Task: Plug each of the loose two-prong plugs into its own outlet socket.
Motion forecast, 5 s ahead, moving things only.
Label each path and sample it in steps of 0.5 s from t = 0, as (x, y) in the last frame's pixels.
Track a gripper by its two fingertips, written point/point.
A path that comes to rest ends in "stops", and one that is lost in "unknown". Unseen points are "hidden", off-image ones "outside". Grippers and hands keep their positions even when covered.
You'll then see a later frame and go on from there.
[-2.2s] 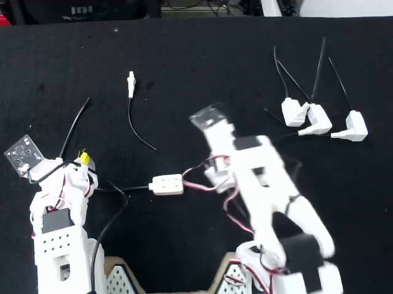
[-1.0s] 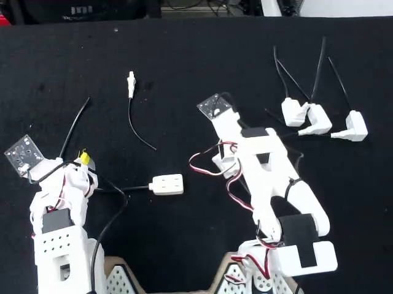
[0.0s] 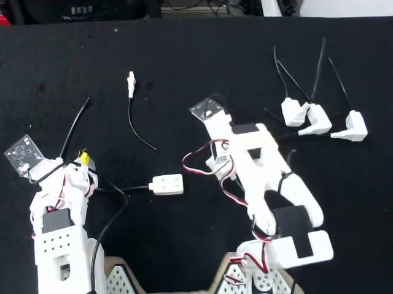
left gripper: (79, 156)/(85, 150) (79, 156)/(85, 150) (79, 156)/(85, 150) (79, 156)/(85, 150) (79, 156)/(85, 150) (81, 155)/(88, 150) (95, 155)/(102, 151) (116, 157)/(126, 155) (130, 157)/(150, 159) (130, 155)/(152, 156) (130, 154)/(152, 156)
right gripper: (223, 170)/(229, 167) (223, 174)/(230, 171) (220, 174)/(226, 171) (219, 173)/(225, 169) (218, 172)/(224, 168) (216, 172)/(222, 168) (196, 177)/(202, 172) (159, 187)/(164, 181) (154, 185)/(159, 180) stops

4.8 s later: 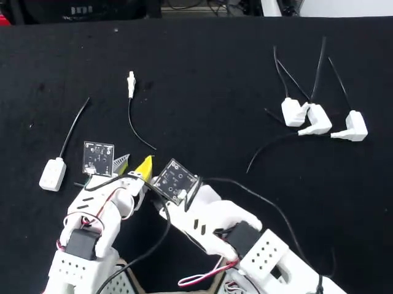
white outlet socket with black cord: (166, 184) (166, 184) (166, 184) (166, 184) (166, 184) (167, 180) (167, 176) (167, 173) stops
white two-prong plug with black cord: hidden (157, 181) (160, 176) (173, 175) (175, 181) (177, 173) (180, 166) (180, 162) (179, 164) (177, 167) (187, 160)
left gripper: (130, 154)/(152, 156) (130, 154)/(152, 156) (120, 154)/(142, 154) (88, 154)/(110, 146) stops
right gripper: (154, 185)/(158, 179) (154, 185)/(159, 179) (157, 180)/(162, 174) (170, 178)/(175, 172) (172, 183)/(178, 178) (174, 175)/(181, 171) (176, 167)/(183, 164) (177, 163)/(184, 160) (175, 165)/(182, 162) (173, 167)/(181, 164) (183, 160)/(190, 157)

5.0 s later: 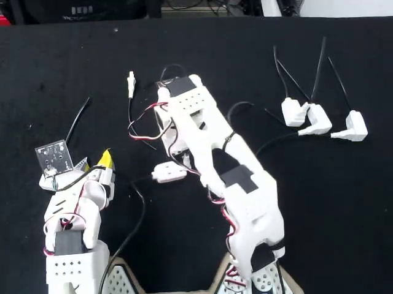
white outlet socket with black cord: (169, 172) (163, 174) (160, 176) stops
white two-prong plug with black cord: (187, 160) (180, 160) (175, 162) (172, 167) (172, 169) (172, 169) (173, 168) (173, 168) hidden hidden hidden
left gripper: (87, 157)/(108, 149) (87, 157)/(108, 149) (87, 157)/(108, 149) (87, 157)/(108, 149) (87, 157)/(108, 149) (77, 159)/(97, 149) (71, 160)/(91, 149) (68, 160)/(88, 149) (68, 160)/(88, 149) (64, 161)/(84, 149) (55, 162)/(75, 150)
right gripper: (183, 160)/(190, 157) (176, 160)/(184, 157) (171, 162)/(178, 159) (168, 167)/(176, 164) (168, 169)/(176, 166) (157, 161)/(172, 152) (168, 163)/(183, 150) (177, 174)/(189, 157) (172, 188)/(181, 167) (165, 189)/(171, 167) (160, 191)/(166, 170)

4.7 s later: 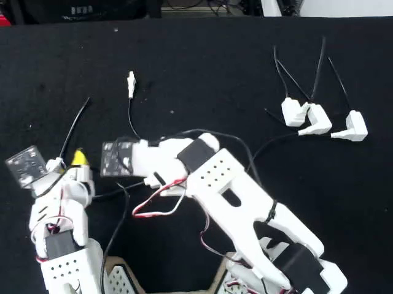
white outlet socket with black cord: (161, 176) (160, 180) (158, 184) (171, 173) (204, 140) (270, 121) stops
left gripper: (59, 162)/(79, 149) (53, 162)/(72, 150) (47, 163)/(66, 150) (44, 164)/(62, 150) (44, 164)/(62, 150) (44, 164)/(62, 150) (44, 164)/(62, 150) (44, 164)/(62, 150) (45, 164)/(64, 152) (52, 166)/(72, 160) (59, 169)/(81, 169)
right gripper: (161, 189)/(168, 167) (158, 192)/(164, 171) (155, 194)/(161, 175) (166, 182)/(174, 166) (199, 147)/(212, 136) (262, 123)/(278, 120) (261, 121)/(280, 119) (269, 84)/(291, 85) (273, 78)/(294, 79) (237, 114)/(256, 111) (201, 150)/(217, 143)

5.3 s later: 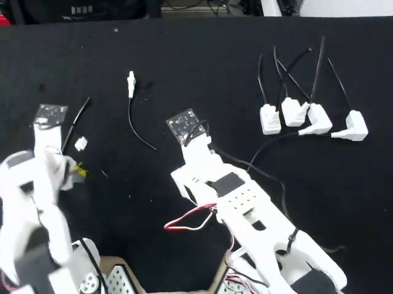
white outlet socket with black cord: hidden (53, 175) (63, 183) (89, 188) (116, 194) (138, 198) (157, 200) (161, 201) (159, 201) (151, 202) (153, 198)
left gripper: (63, 170)/(86, 174) (47, 171)/(66, 178) (60, 178)/(74, 184) (82, 177)/(94, 183) (104, 175)/(115, 181) (120, 179)/(131, 184) (136, 185)/(146, 189) (147, 172)/(157, 174) (139, 166)/(147, 166) (110, 177)/(117, 178) (127, 192)/(134, 195)
right gripper: (179, 171)/(194, 162) (179, 171)/(194, 162) (193, 160)/(210, 153) (198, 157)/(215, 150) (203, 154)/(220, 147) (204, 153)/(221, 146) (204, 153)/(221, 146) (204, 153)/(221, 146) (204, 153)/(221, 146) (204, 153)/(221, 146) (217, 149)/(235, 144)

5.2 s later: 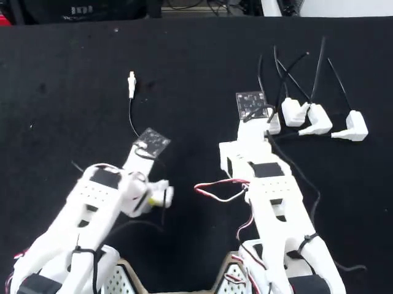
white outlet socket with black cord: (156, 195) (165, 181) (165, 181) (165, 181) (165, 181) (165, 181) (165, 181) (165, 181) (165, 181) hidden hidden
white two-prong plug with black cord: (132, 85) (132, 85) (132, 85) hidden hidden (118, 91) (115, 99) (123, 133) hidden (187, 192) hidden
left gripper: (144, 198)/(151, 202) (156, 185)/(165, 187) (132, 125)/(143, 126) (129, 94)/(143, 96) (123, 91)/(135, 93) (116, 92)/(124, 94) (112, 99)/(120, 100) (122, 129)/(129, 131) (168, 172)/(178, 173) (180, 180)/(194, 179) (156, 167)/(171, 166)
right gripper: (226, 146)/(244, 142) (226, 146)/(244, 142) (226, 146)/(244, 142) (226, 146)/(244, 142) (226, 146)/(244, 142) (226, 146)/(244, 142) (226, 145)/(244, 141) (229, 142)/(247, 138) (255, 147)/(274, 146) (250, 159)/(268, 158) (218, 175)/(234, 173)

